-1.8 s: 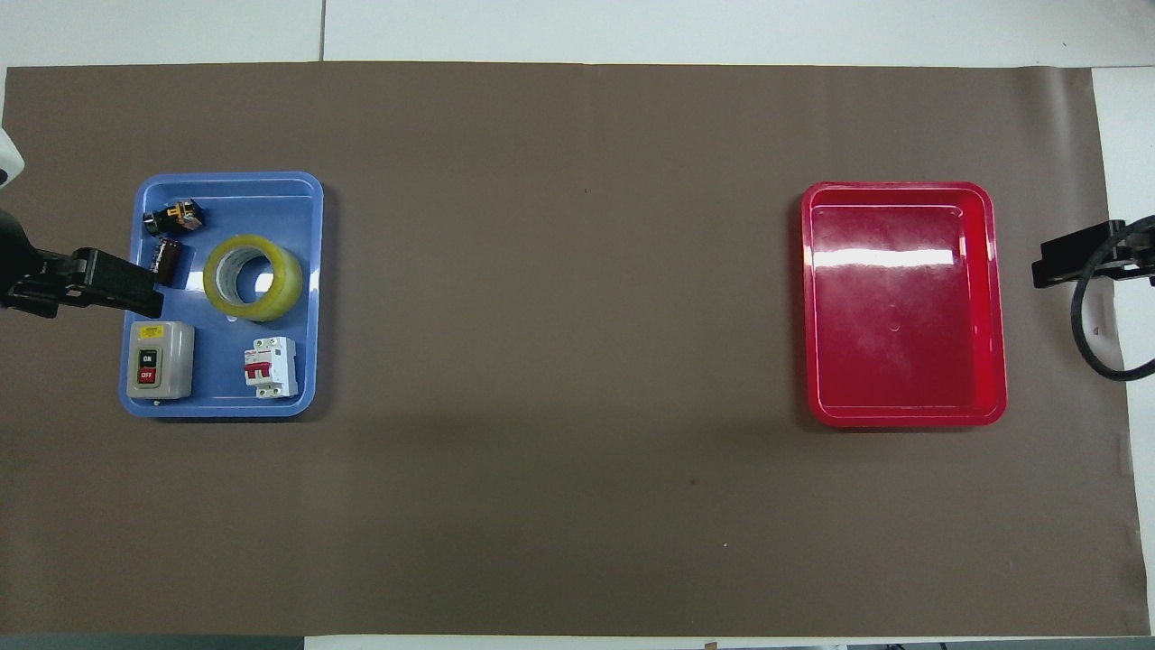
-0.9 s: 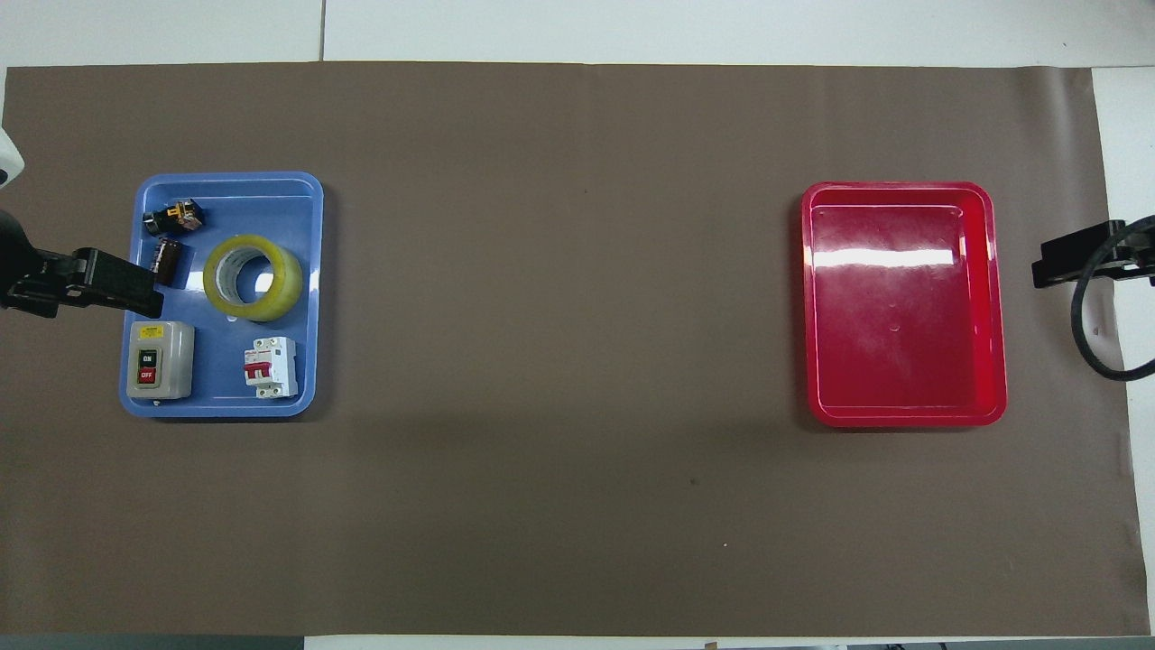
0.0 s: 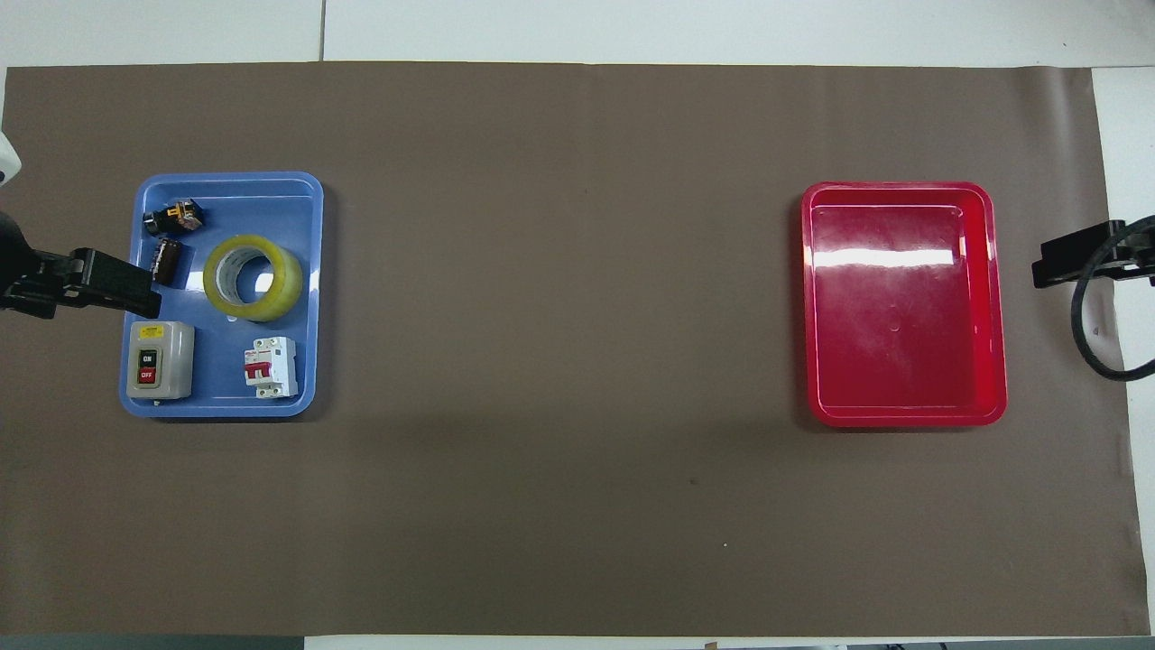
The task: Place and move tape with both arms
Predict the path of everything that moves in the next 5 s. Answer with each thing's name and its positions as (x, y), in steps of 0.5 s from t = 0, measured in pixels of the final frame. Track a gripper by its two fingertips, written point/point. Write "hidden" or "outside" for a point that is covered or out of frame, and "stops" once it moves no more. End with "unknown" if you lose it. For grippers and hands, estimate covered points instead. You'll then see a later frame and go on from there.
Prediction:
yellow tape roll: (251, 278) (251, 278) (251, 278) (251, 278) (251, 278) (298, 232) (500, 267) (579, 289) stops
robot's left gripper: (142, 303)/(42, 305) (96, 253)/(1, 267) (203, 246)/(133, 258) (225, 268)/(165, 279) (226, 277)/(198, 282) (247, 231)/(231, 235) (503, 272)/(488, 276) (555, 293)/(541, 298) (457, 226)/(395, 252) (151, 273)/(52, 294) (143, 312)/(45, 324)
robot's right gripper: (1153, 271)/(1044, 274) (1153, 271)/(1044, 274) (1153, 271)/(1044, 274) (1153, 271)/(1044, 274) (1153, 271)/(1044, 274) (1153, 271)/(1044, 274) (1153, 271)/(1044, 274) (1153, 271)/(1044, 274) (1150, 271)/(1041, 273) (1070, 256)/(970, 264) (789, 242)/(708, 251)

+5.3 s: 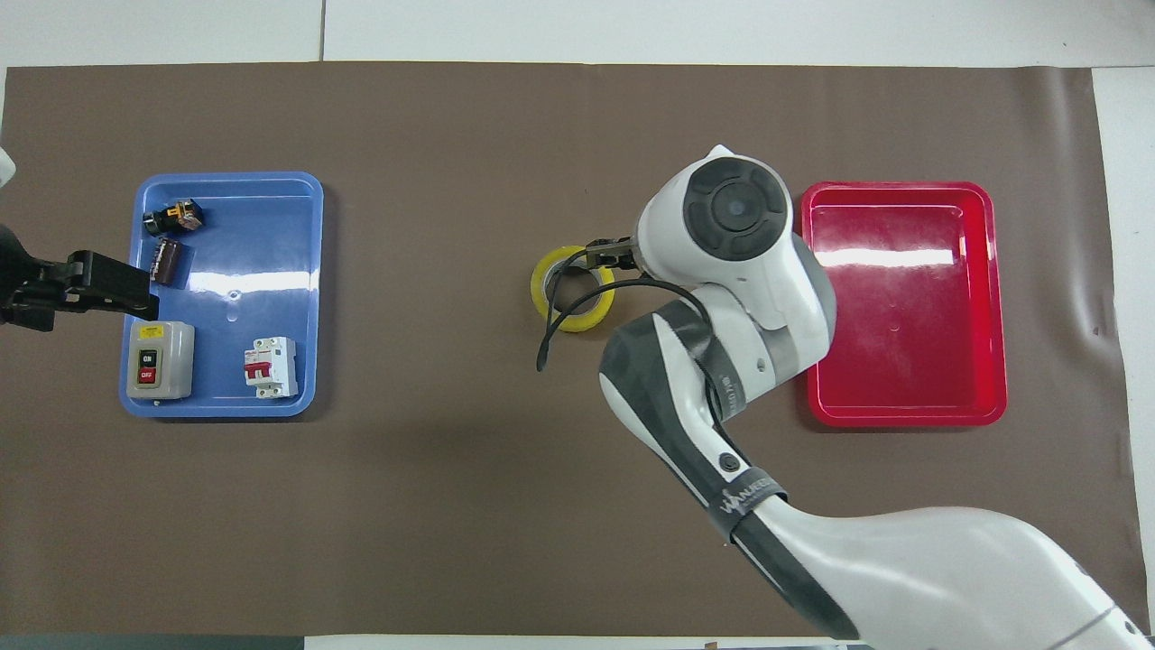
yellow tape roll: (572, 289) (572, 289) (576, 287) (595, 269) (742, 245) (871, 257) (903, 287) (892, 288) stops
robot's right gripper: (678, 253)/(609, 258) (643, 264)/(580, 269) (628, 275)/(589, 279) (622, 274)/(607, 275) (777, 219)/(760, 220) (952, 260)/(936, 263) (935, 278)/(920, 280) (927, 280)/(912, 282) (945, 274)/(897, 280) (1052, 229)/(967, 232) outside/(1091, 260)

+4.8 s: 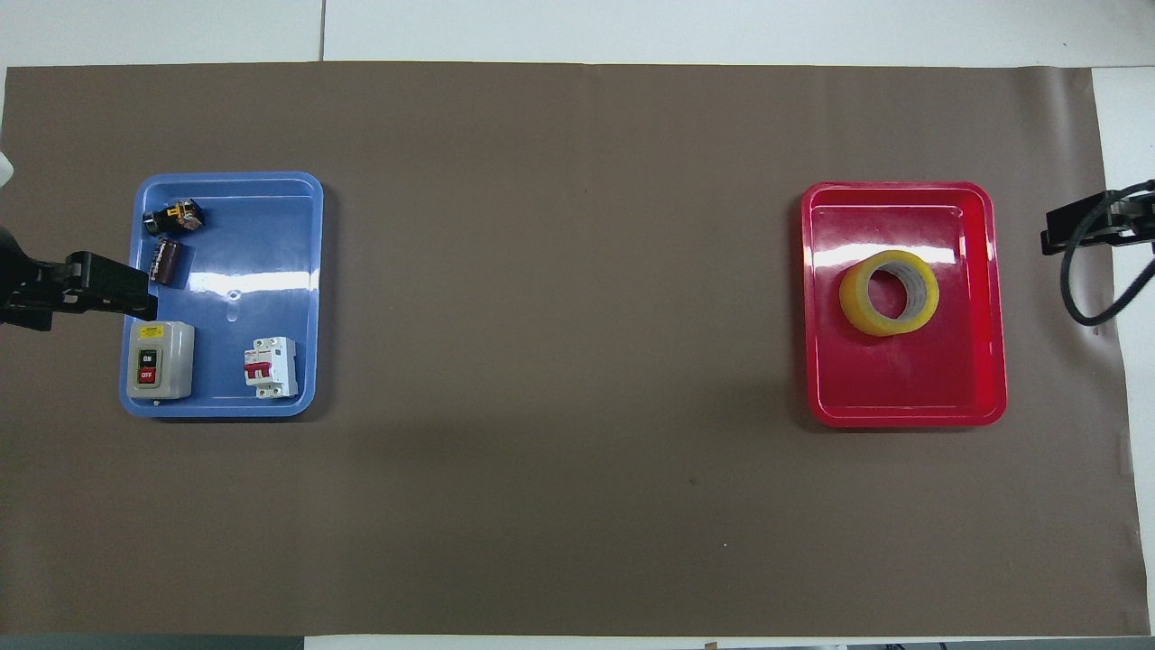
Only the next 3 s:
robot's right gripper: outside/(1056, 242) outside/(1088, 268) outside/(1086, 276) outside/(1072, 278) outside/(1054, 279) stops

